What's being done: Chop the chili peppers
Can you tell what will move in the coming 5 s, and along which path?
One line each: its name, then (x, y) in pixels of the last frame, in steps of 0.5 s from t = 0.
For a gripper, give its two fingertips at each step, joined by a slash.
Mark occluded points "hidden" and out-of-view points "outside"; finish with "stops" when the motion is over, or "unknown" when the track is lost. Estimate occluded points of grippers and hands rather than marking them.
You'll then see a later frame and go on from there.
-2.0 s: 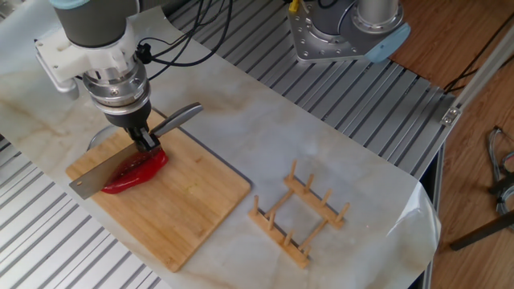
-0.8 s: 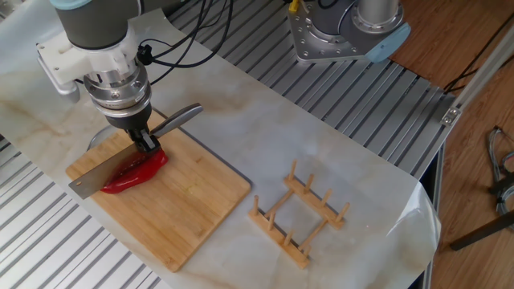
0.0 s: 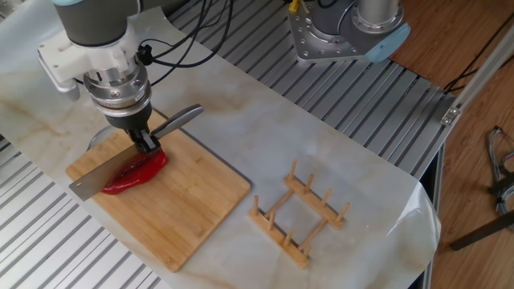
gripper: (148, 159)/(147, 159) (148, 161)/(148, 161) (147, 160)/(147, 159) (147, 161)/(147, 160) (147, 161)/(147, 161) (146, 163)/(146, 162) (149, 163)/(148, 162) (152, 162)/(152, 161) (156, 160)/(156, 160) stops

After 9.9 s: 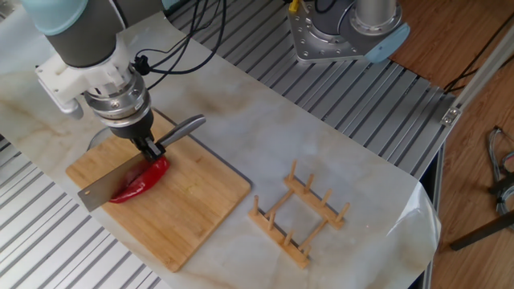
gripper: (159, 154)/(159, 153) (159, 153)/(159, 153) (156, 152)/(156, 152) (154, 154)/(154, 154) (154, 153)/(153, 153) (152, 152)/(151, 151) (148, 153)/(148, 152) (147, 157)/(147, 157) (150, 160)/(149, 159) (153, 159)/(153, 159) (156, 162)/(156, 161)

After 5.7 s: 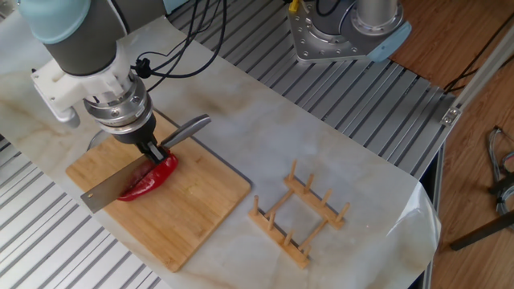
steel cleaver knife: (139, 166) (140, 168) (141, 169) (141, 169) (141, 169) (141, 169) (141, 169) (141, 169) (141, 169) (142, 167) (149, 161)
red chili pepper: (149, 177) (150, 178) (150, 179) (150, 180) (150, 180) (150, 180) (150, 180) (150, 180) (150, 179) (151, 178) (159, 172)
gripper: (157, 158)/(157, 158) (157, 159)/(156, 159) (158, 160)/(157, 159) (159, 159)/(158, 158) (159, 160)/(159, 159) (161, 158)/(160, 158) (160, 157)/(159, 157) (160, 156)/(160, 155) (163, 153)/(163, 153) stops

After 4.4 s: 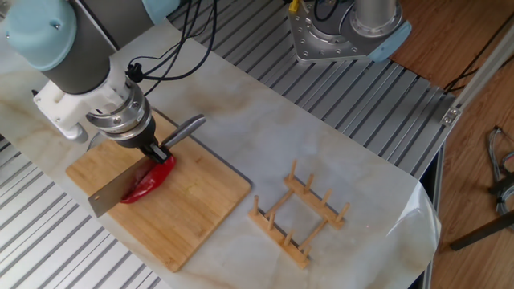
steel cleaver knife: (141, 169) (147, 162) (148, 159) (148, 158) (148, 157) (149, 156) (147, 156) (144, 158) (140, 163) (137, 166) (137, 168)
red chili pepper: (149, 179) (157, 173) stops
gripper: (165, 151)/(165, 151) (167, 151)/(166, 150) (166, 149)/(165, 148) (165, 147)/(165, 147) (166, 145)/(165, 145) (166, 144)/(165, 144) (165, 145)/(164, 145) (163, 146)/(163, 146) (159, 151)/(158, 150) (156, 155)/(155, 155) (156, 159)/(155, 159)

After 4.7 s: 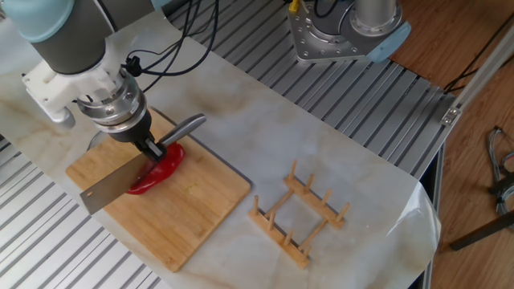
steel cleaver knife: (137, 167) (137, 168) (138, 169) (139, 170) (140, 170) (140, 170) (146, 167) (152, 162) (149, 170) (156, 168) (160, 166)
red chili pepper: (157, 169) (158, 170) (158, 170) (158, 171) (159, 171) (159, 171) (164, 167) (170, 162) (163, 172) (169, 169) (172, 168)
gripper: (155, 157)/(155, 157) (156, 159)/(156, 159) (157, 159)/(157, 158) (160, 157)/(160, 156) (162, 156)/(162, 155) (164, 156)/(164, 156) (167, 153)/(167, 152) (167, 151)/(166, 151) (158, 157)/(158, 156) (164, 154)/(164, 154) (168, 152)/(168, 152)

